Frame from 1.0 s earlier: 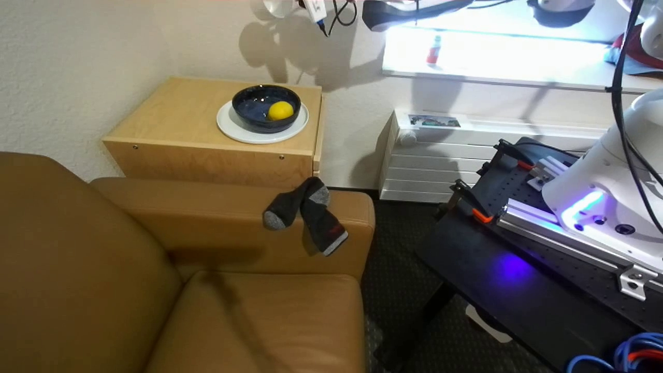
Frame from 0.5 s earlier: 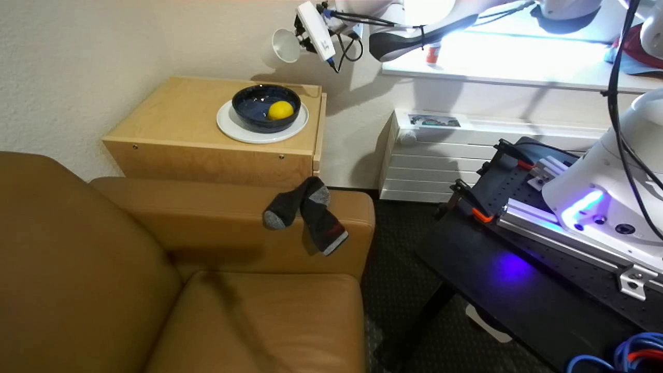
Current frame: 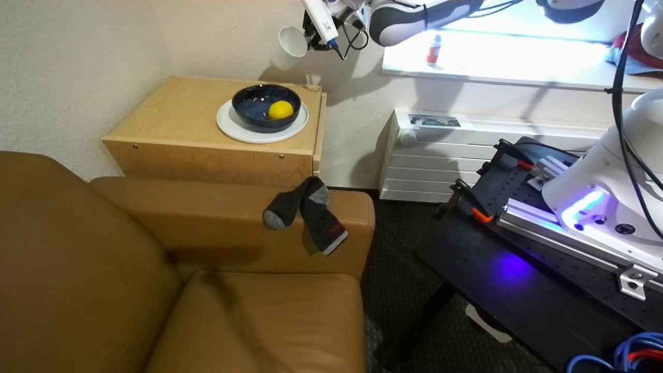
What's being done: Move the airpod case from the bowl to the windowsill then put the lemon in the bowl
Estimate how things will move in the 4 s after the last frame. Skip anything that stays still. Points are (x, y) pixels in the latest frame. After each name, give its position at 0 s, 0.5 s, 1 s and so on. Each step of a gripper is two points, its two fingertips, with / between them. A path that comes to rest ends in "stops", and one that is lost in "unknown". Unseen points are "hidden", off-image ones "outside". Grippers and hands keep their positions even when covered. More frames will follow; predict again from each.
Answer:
white mug: (294, 41) (295, 52) (297, 61) (302, 67) (304, 76) (304, 79) (302, 79) (296, 78) (296, 78)
gripper: (304, 49)/(302, 45) (308, 44)/(306, 39) (315, 65)/(312, 61) (321, 74)/(318, 71) (323, 79)/(320, 76) (321, 83)/(318, 80) (321, 83)/(318, 80) (322, 84)/(314, 74) (325, 77)/(312, 59)

